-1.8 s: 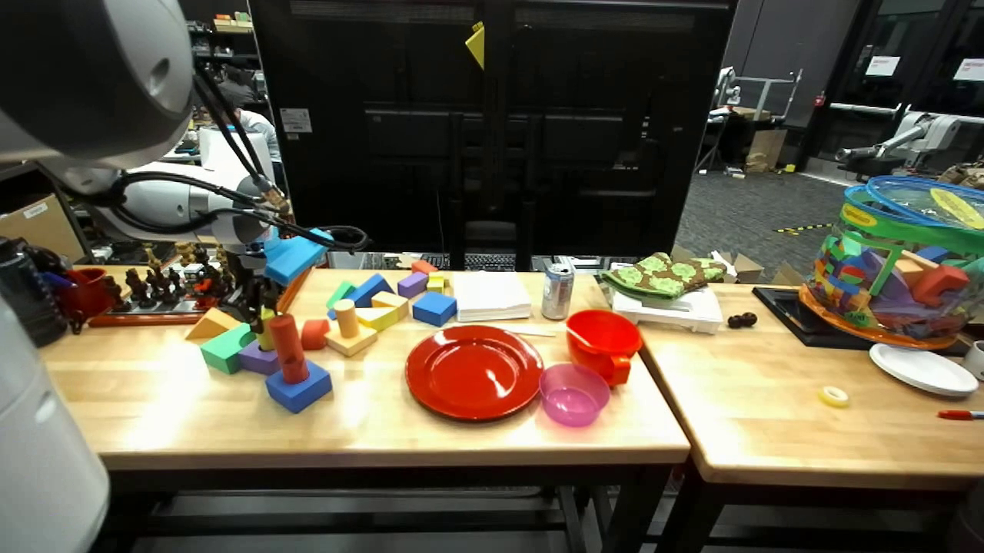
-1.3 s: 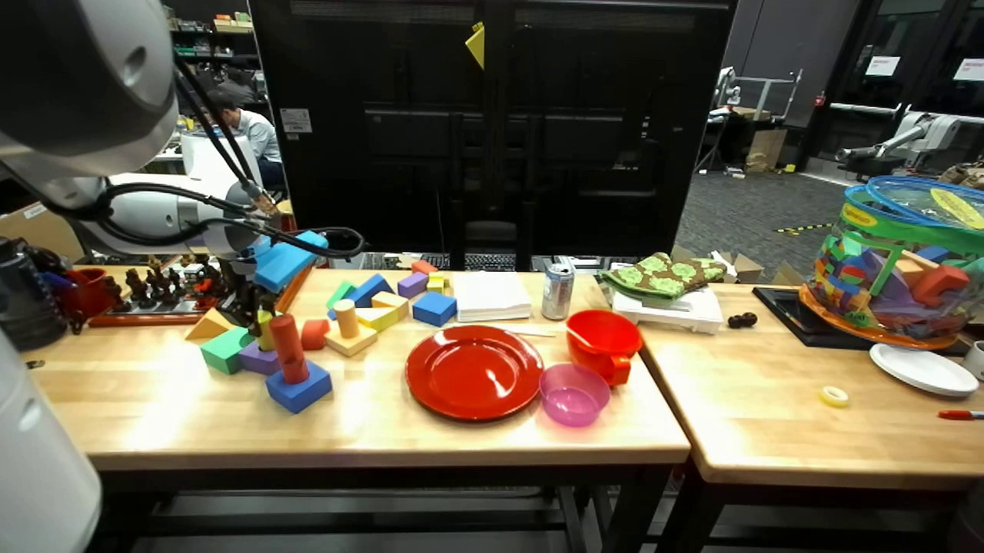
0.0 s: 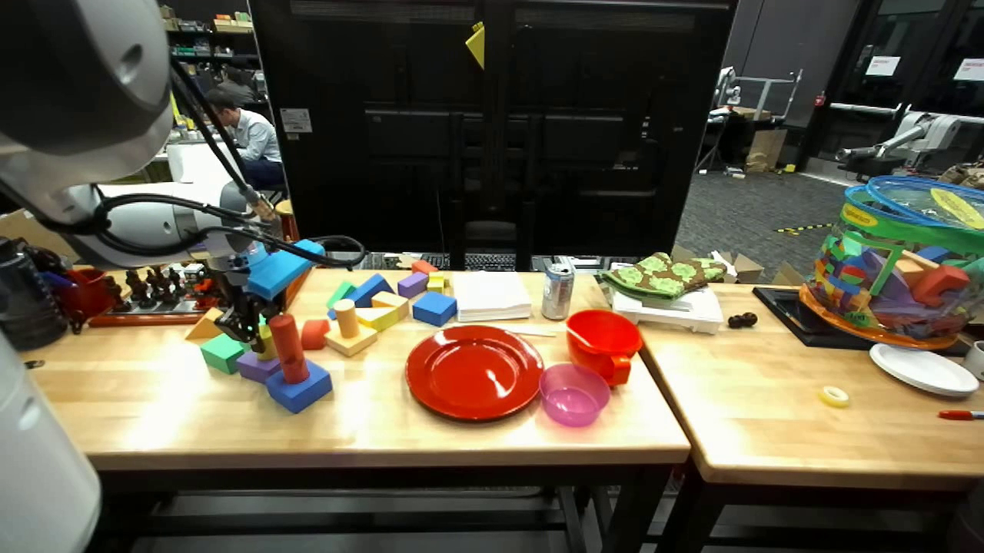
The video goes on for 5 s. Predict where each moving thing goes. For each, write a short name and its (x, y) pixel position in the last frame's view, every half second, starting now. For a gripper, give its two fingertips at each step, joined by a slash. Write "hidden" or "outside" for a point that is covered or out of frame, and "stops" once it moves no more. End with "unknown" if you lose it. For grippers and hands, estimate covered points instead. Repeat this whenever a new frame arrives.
gripper: (276, 338)/(262, 351) (277, 338)/(263, 351) (277, 339)/(263, 352) (277, 344)/(264, 356) (280, 347)/(265, 362) (285, 343)/(256, 370) (285, 342)/(257, 370) (276, 328)/(248, 358) (269, 285)/(242, 319) (305, 212)/(276, 248) (376, 170)/(342, 205)

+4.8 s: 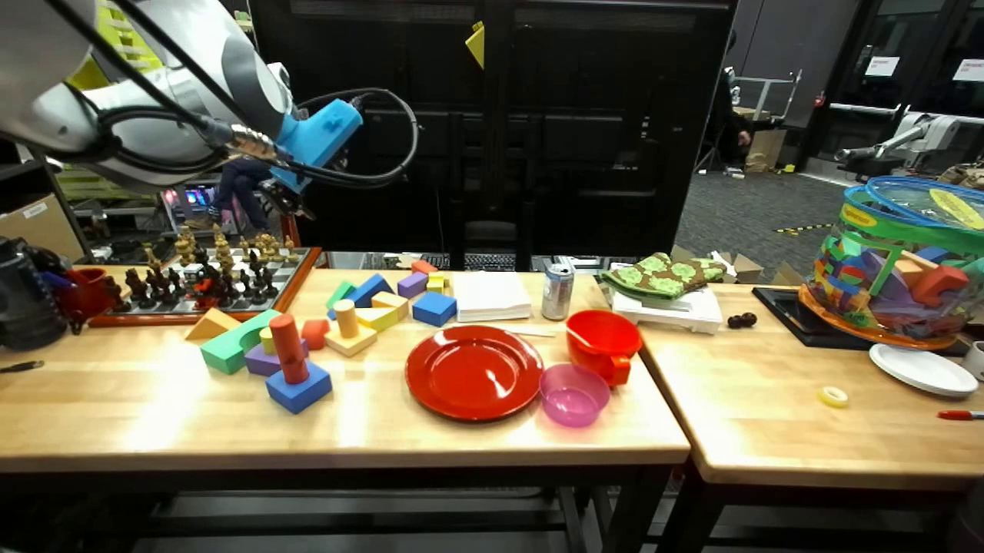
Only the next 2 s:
gripper: (345, 179)/(314, 216) (413, 176)/(376, 209) (434, 210)/(394, 238) (405, 225)/(365, 253) (401, 225)/(361, 253)

